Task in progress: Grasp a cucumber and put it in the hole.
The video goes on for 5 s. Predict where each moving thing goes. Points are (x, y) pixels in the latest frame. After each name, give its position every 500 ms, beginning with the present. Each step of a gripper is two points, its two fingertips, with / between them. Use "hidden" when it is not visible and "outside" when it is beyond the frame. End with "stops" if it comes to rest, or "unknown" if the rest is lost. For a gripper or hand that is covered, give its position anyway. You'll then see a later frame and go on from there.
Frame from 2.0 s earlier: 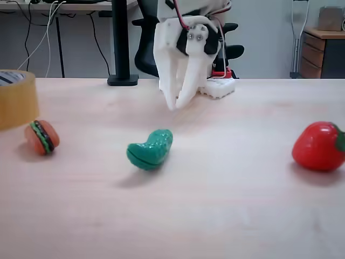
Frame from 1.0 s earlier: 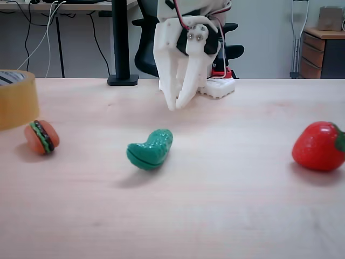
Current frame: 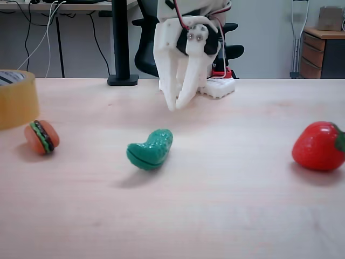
green toy cucumber: (151, 150) (151, 150) (151, 150) (151, 150) (151, 150) (151, 150) (151, 150) (147, 150) (138, 150) (130, 150) (117, 131)
white robot gripper: (172, 110)/(178, 107) (165, 62)/(173, 59) (157, 21)/(172, 23) (149, 41)/(201, 39) (146, 91)/(223, 85) (128, 120)/(211, 116) (125, 137)/(211, 135) (125, 144)/(201, 146) (122, 145)/(180, 152) (120, 146)/(159, 159) (110, 126)/(142, 145)

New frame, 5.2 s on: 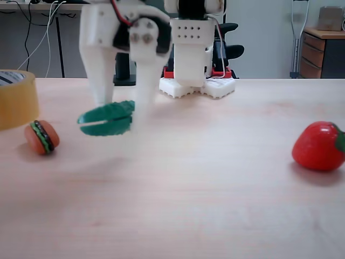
green toy cucumber: (110, 118) (43, 56) hidden hidden hidden hidden hidden hidden hidden hidden hidden
white robot gripper: (105, 112)/(136, 134) (32, 51)/(50, 71) outside outside outside outside outside (45, 43)/(95, 33) (108, 65)/(168, 65) (136, 81)/(182, 87) (154, 93)/(183, 97)

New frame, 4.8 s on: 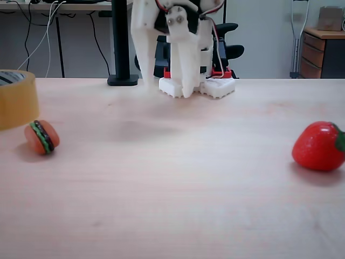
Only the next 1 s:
white robot gripper: (149, 91)/(187, 97) (160, 97)/(176, 99) (162, 101)/(176, 103)

